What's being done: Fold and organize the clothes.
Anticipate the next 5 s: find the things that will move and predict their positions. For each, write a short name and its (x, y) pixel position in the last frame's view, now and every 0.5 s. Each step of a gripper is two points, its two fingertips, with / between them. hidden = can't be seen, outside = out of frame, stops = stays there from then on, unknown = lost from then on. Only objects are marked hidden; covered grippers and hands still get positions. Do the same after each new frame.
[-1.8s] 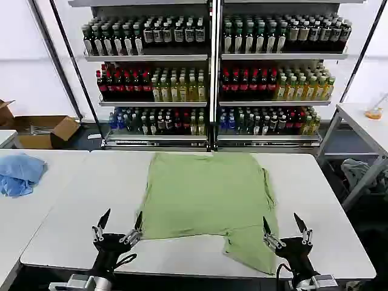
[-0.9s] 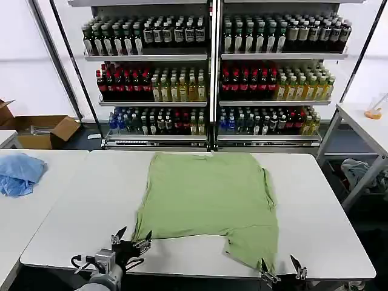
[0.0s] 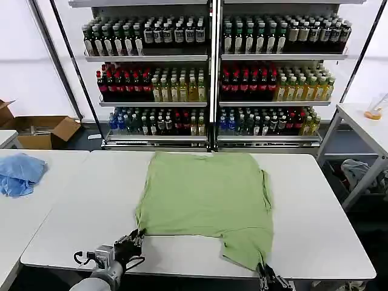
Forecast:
green shirt: (208, 200) (208, 201) (208, 197) (207, 190) (206, 189) (205, 187) (205, 187) (205, 187) (204, 187) (202, 190) (201, 193)
robot's left gripper: (143, 234)/(144, 234) (142, 229)/(144, 229) (139, 220)/(141, 221) (142, 209)/(145, 210) (146, 197)/(148, 197) (139, 194)/(157, 196) (135, 198)/(154, 200) (144, 204)/(146, 204) (143, 209)/(145, 209) (142, 212)/(143, 212) (138, 222)/(139, 222)
robot's right gripper: (260, 266)/(260, 266) (268, 250)/(268, 250) (279, 223)/(279, 223) (271, 195)/(271, 195) (263, 183)/(263, 183) (243, 187)/(263, 182) (249, 199)/(268, 195) (260, 209)/(260, 209) (259, 211)/(259, 211) (260, 220)/(260, 220) (259, 239)/(281, 237)

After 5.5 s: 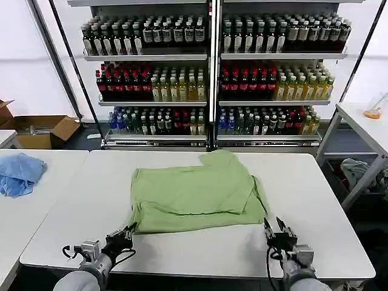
green shirt: (199, 196) (199, 196) (198, 197) (200, 203) (203, 213) (205, 220) stops
robot's left gripper: (136, 224)/(137, 225) (135, 224)/(136, 224) (135, 225)/(136, 225) (133, 228)/(134, 228) (122, 236)/(143, 239) (112, 228)/(134, 231) (113, 200)/(134, 201) (129, 181)/(147, 183) (138, 176)/(155, 178) (147, 180)/(148, 180) (151, 182)/(152, 182)
robot's right gripper: (255, 213)/(276, 212) (260, 206)/(260, 206) (260, 209)/(260, 209) (265, 222)/(265, 222) (262, 242)/(286, 242) (271, 221)/(296, 219) (251, 189)/(272, 187) (242, 171)/(261, 170) (237, 167)/(254, 166) (240, 171)/(240, 171) (238, 174)/(238, 174)

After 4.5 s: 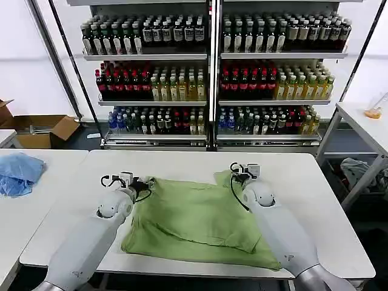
green shirt: (204, 220) (204, 219) (204, 219) (204, 219) (205, 225) (206, 231) (206, 233) (206, 233) (207, 233) (209, 233) (202, 233)
robot's left gripper: (147, 180)/(148, 180) (151, 182)/(152, 182) (149, 176)/(151, 176) (147, 174)/(148, 174) (146, 187)/(148, 187) (146, 207)/(148, 207) (141, 207)/(155, 211) (138, 205)/(157, 208) (140, 207)/(160, 206) (153, 211)/(154, 211) (152, 215)/(153, 215)
robot's right gripper: (240, 171)/(240, 171) (238, 174)/(238, 174) (240, 167)/(240, 167) (251, 164)/(251, 164) (262, 180)/(262, 180) (267, 204)/(267, 204) (251, 215)/(272, 213) (253, 220)/(276, 218) (256, 227)/(279, 226) stops

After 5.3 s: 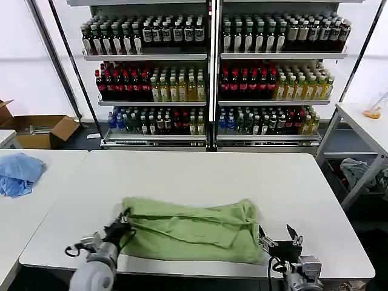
green shirt: (190, 232) (132, 223) (152, 224) (158, 225) (161, 226) (162, 227) (162, 227) (163, 227) (165, 227) (162, 224) (117, 210)
robot's left gripper: (131, 210)/(132, 210) (78, 189)/(79, 189) (116, 180)/(117, 180) (155, 191)/(156, 190) (175, 200)/(192, 196) (156, 195)/(175, 192) (122, 205)/(141, 202) (122, 218)/(140, 212) (138, 218)/(138, 218) (139, 212)/(139, 212) (103, 192)/(103, 191)

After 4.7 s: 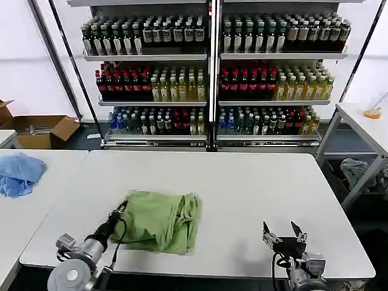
green shirt: (157, 221) (90, 203) (109, 208) (135, 210) (158, 209) (159, 210) (159, 210) (159, 210) (162, 208) (181, 200) (203, 194)
robot's left gripper: (130, 205)/(131, 204) (73, 179)/(73, 179) (104, 177)/(104, 177) (170, 198)/(171, 198) (188, 196)/(206, 199) (146, 196)/(165, 195) (105, 205)/(126, 200) (94, 209)/(116, 203) (92, 210)/(114, 204) (96, 210)/(118, 205) (107, 210)/(127, 205)
robot's right gripper: (263, 220)/(287, 220) (260, 217)/(283, 217) (260, 217)/(283, 217) (263, 217)/(286, 217) (257, 213)/(280, 213) (231, 208)/(253, 208) (197, 203)/(215, 207) (194, 195)/(194, 195) (192, 191)/(192, 191) (205, 182)/(205, 182) (222, 177)/(239, 174)

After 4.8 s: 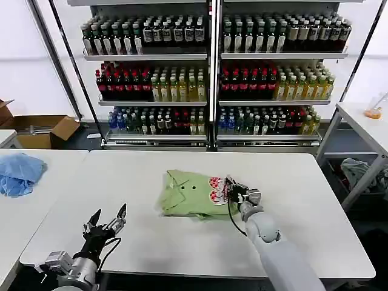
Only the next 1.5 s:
green shirt: (200, 195) (207, 193) (211, 193) (211, 193)
robot's left gripper: (103, 210)/(123, 205) (110, 208)/(131, 204) (114, 206)/(136, 205) (112, 207)/(136, 206)
robot's right gripper: (223, 179)/(223, 179) (234, 171)/(251, 166) (254, 179)/(275, 175) (257, 201)/(281, 197)

